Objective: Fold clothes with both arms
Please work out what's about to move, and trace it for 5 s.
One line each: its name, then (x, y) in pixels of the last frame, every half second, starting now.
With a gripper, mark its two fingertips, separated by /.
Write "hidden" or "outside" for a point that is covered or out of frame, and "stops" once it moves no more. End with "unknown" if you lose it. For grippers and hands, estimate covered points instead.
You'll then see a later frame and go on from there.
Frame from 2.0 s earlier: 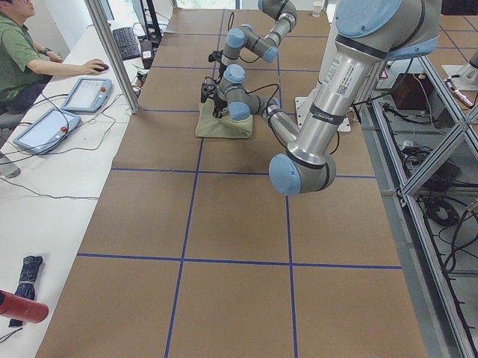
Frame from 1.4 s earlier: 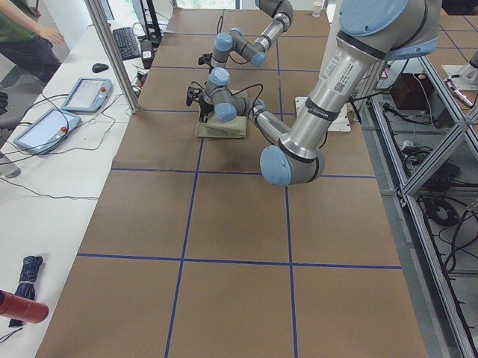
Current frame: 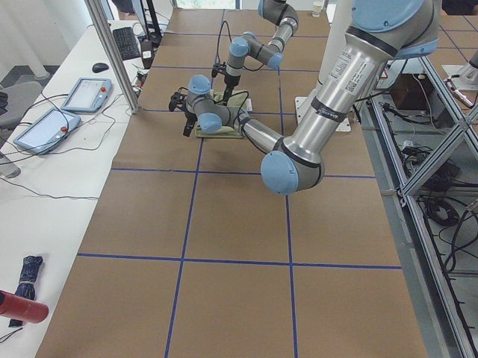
robot's left gripper: (187, 135)/(194, 121) (187, 136)/(194, 121) (188, 135)/(194, 120) (188, 134)/(195, 119) (188, 134)/(195, 119) (188, 133)/(195, 118) (188, 134)/(195, 119) (188, 134)/(195, 119) (188, 134)/(195, 119) (191, 133)/(195, 117) (194, 127)/(194, 113)
robot's right gripper: (224, 104)/(228, 95) (222, 108)/(226, 97) (205, 100)/(209, 89) (185, 87)/(191, 76) (183, 87)/(189, 77) (195, 94)/(200, 84) (204, 101)/(207, 89) (206, 98)/(206, 85) (202, 89)/(200, 76) (193, 82)/(192, 70) (188, 75)/(189, 65)

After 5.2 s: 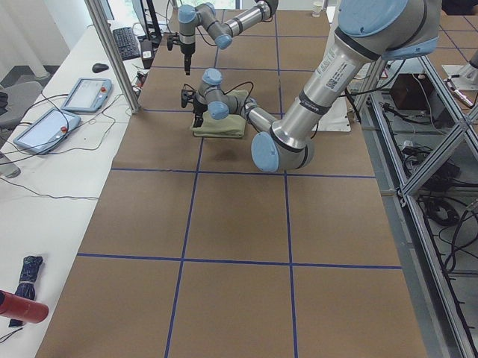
robot's left gripper: (195, 127)/(195, 114) (196, 127)/(196, 118) (196, 126)/(196, 119) (196, 124)/(196, 124) (194, 125)/(195, 122) (193, 129)/(192, 115) (192, 127)/(191, 114) (190, 128)/(189, 116) (190, 128)/(189, 119) (191, 128)/(191, 120) (194, 128)/(193, 120)

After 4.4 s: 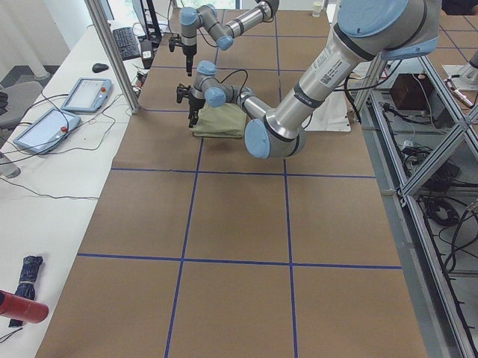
robot's left gripper: (191, 128)/(190, 120) (193, 128)/(193, 120) (195, 127)/(195, 122) (195, 128)/(195, 127) (194, 130)/(194, 130) (192, 130)/(192, 130) (185, 129)/(187, 121) (164, 145)/(174, 131) (141, 189)/(160, 174) (181, 235)/(197, 213) (207, 246)/(217, 221)
robot's right gripper: (190, 76)/(191, 66) (190, 76)/(191, 66) (190, 76)/(191, 66) (190, 76)/(191, 66) (190, 76)/(191, 65) (190, 76)/(191, 66) (188, 70)/(189, 60) (188, 46)/(188, 38) (202, 10)/(199, 3) (232, 2)/outside (243, 3)/outside

